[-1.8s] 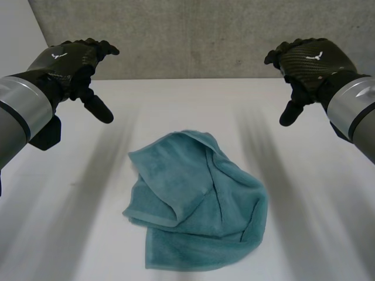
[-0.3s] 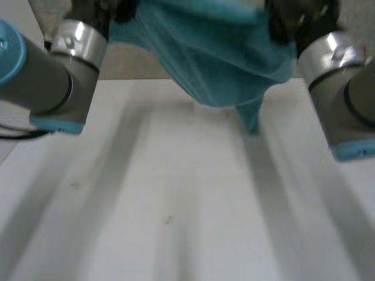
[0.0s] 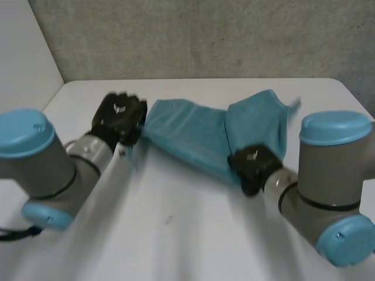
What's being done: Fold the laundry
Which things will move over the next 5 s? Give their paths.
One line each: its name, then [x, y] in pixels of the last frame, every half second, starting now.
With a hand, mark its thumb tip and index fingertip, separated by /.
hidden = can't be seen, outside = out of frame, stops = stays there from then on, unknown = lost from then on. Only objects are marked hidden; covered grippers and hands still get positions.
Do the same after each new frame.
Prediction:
teal towel: [218, 137] [214, 147] [203, 154] [191, 157] [192, 157] [192, 156] [191, 154] [200, 149] [216, 157] [193, 49] [196, 95]
left robot hand: [139, 131]/[144, 121] [119, 127]/[124, 118] [98, 126]/[104, 117] [86, 128]/[91, 120] [87, 129]/[92, 121] [87, 129]/[91, 121] [85, 130]/[90, 122] [80, 138]/[84, 129] [87, 137]/[92, 127] [55, 50]/[59, 34] [71, 116]/[73, 102]
right robot hand: [242, 181]/[232, 167] [278, 174]/[265, 145] [300, 172]/[284, 140] [299, 173]/[284, 152] [297, 170]/[285, 151] [300, 161]/[289, 143] [305, 142]/[298, 130] [356, 135]/[350, 125] [357, 142]/[351, 134] [353, 46]/[349, 33] [352, 102]/[349, 90]

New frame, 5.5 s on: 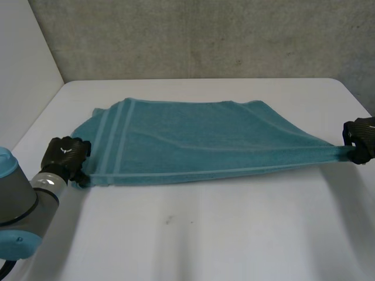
teal towel: [199, 142] [204, 153] [208, 163] [208, 18] [210, 105] [210, 170] [208, 155] [207, 151] stops
left robot hand: [87, 182]/[87, 169] [78, 165]/[80, 153] [68, 148]/[72, 138] outside outside [63, 183]/[68, 173] [90, 135]/[94, 125] [102, 116]/[114, 83] [88, 131]/[106, 84] [69, 136]/[83, 94] [73, 144]/[85, 98]
right robot hand: [352, 157]/[348, 147] [357, 153]/[353, 143] [362, 149]/[359, 139] outside outside [371, 188]/[366, 178] [342, 147]/[337, 138] [331, 112]/[331, 76] [346, 138]/[340, 87] [346, 178]/[336, 132] [339, 181]/[327, 138]

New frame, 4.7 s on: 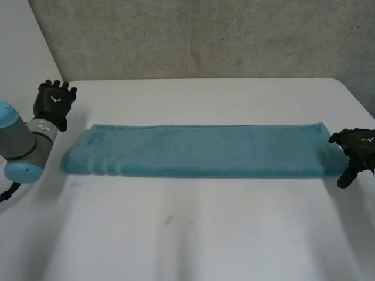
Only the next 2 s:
teal towel: [206, 151] [206, 151] [223, 154] [241, 157] [258, 159]
left robot hand: [63, 129]/[75, 89] [80, 155]/[91, 104] [86, 161]/[97, 109] [93, 167]/[102, 115] [100, 173]/[108, 120]
right robot hand: [340, 186]/[330, 141] [338, 177]/[326, 135] outside outside outside

